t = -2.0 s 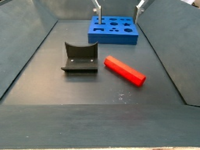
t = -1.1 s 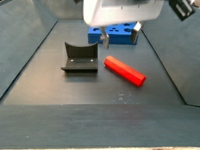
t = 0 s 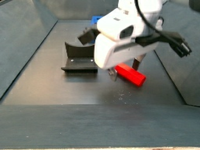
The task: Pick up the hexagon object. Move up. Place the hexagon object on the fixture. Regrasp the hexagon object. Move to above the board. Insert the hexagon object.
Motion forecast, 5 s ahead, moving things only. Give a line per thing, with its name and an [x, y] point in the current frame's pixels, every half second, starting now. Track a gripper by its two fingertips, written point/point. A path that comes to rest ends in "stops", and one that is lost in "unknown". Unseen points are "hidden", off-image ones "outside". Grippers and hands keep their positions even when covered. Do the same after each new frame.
red hexagonal peg: [125, 71] [125, 71] [124, 72] [124, 73] [124, 70] [127, 59] [129, 46] [129, 29] [119, 10] [114, 5] [109, 6]
gripper: [115, 79]/[133, 70] [119, 85]/[136, 76] [124, 81]/[132, 77] [123, 81]/[131, 77] [122, 78]/[130, 74] [124, 69]/[133, 65] [126, 55]/[136, 52] [130, 37]/[141, 34] [114, 16]/[126, 16] [105, 10]/[117, 12] [103, 14]/[115, 15]

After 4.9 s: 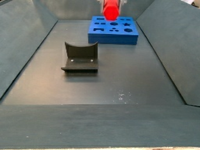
red hexagonal peg: [111, 4] [102, 11] [94, 17] [88, 22] [81, 27] [81, 37] [81, 44] [81, 45] stops
gripper: [104, 12]/[116, 13] [95, 18]/[108, 18] [86, 19]/[98, 19] [76, 19]/[89, 19] [75, 32]/[87, 32] [75, 49]/[86, 49] [75, 56]/[85, 56] [67, 52]/[90, 52] [64, 36]/[89, 36] [61, 16]/[88, 15] outside

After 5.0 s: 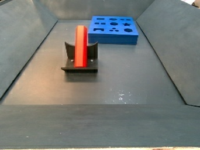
red hexagonal peg: [81, 46] [81, 46] [81, 46] [81, 46] [81, 46] [81, 46] [81, 46] [81, 46] [77, 44] [71, 39] [75, 27]
gripper: outside outside outside outside outside outside [66, 2]/[92, 0] [69, 23]/[93, 22] [70, 37]/[92, 36] [67, 31]/[78, 31] [51, 13]/[64, 13]

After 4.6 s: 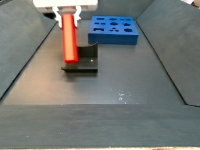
red hexagonal peg: [70, 38] [76, 25] [83, 11] [88, 1] hidden hidden [118, 0] [120, 1] [124, 4] [127, 11] [128, 14]
gripper: [65, 29]/[76, 28] [49, 9]/[62, 9] outside outside outside outside outside outside outside outside [125, 2]/[133, 3]

